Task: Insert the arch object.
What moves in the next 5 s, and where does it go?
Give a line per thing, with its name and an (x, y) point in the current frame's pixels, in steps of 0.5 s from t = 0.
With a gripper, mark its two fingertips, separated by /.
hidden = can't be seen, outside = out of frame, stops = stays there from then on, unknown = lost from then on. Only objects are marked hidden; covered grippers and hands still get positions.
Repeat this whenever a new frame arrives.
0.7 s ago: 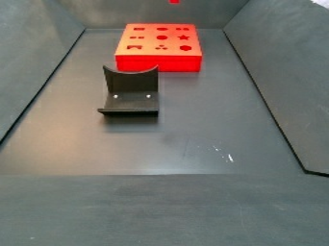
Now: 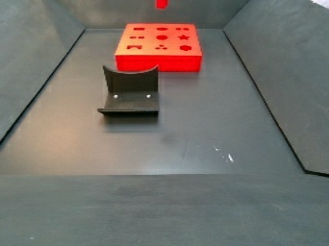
red arch peg: (161, 4) (157, 8) (152, 12) (145, 12) (138, 12) (133, 14) (129, 16) (130, 17) (130, 19) (130, 23) (136, 26)
robot gripper: outside outside outside outside outside outside outside outside outside (128, 1)/(129, 0) (134, 13)/(134, 10)

